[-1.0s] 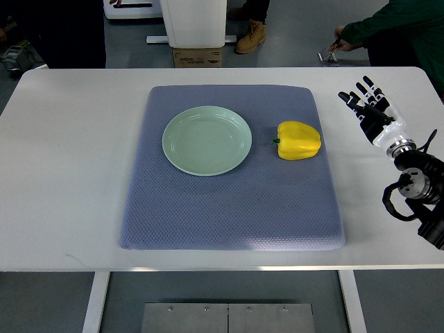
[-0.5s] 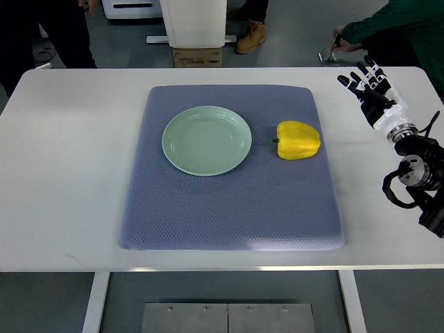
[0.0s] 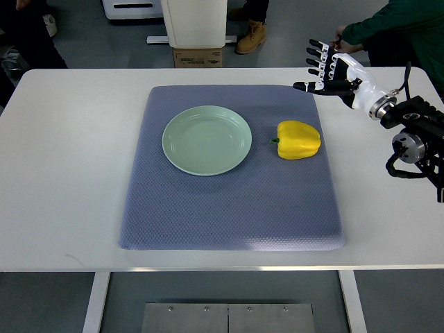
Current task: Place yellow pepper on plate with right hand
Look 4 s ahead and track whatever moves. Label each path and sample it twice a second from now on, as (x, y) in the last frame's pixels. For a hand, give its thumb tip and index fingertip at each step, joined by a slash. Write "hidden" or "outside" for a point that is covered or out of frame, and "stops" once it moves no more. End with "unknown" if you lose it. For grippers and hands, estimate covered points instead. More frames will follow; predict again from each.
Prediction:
yellow bell pepper: (298, 140) (298, 140) (298, 140) (298, 140) (271, 133) (238, 125) (229, 129) (226, 136) (225, 142)
five-fingered robot hand: (293, 85)/(308, 70) (287, 129)/(275, 77) (288, 144)/(272, 93) (289, 159)/(268, 110) (262, 153)/(244, 111) (228, 141)/(214, 108) (215, 138)/(205, 98) (208, 137)/(202, 87) (203, 130)/(205, 76)

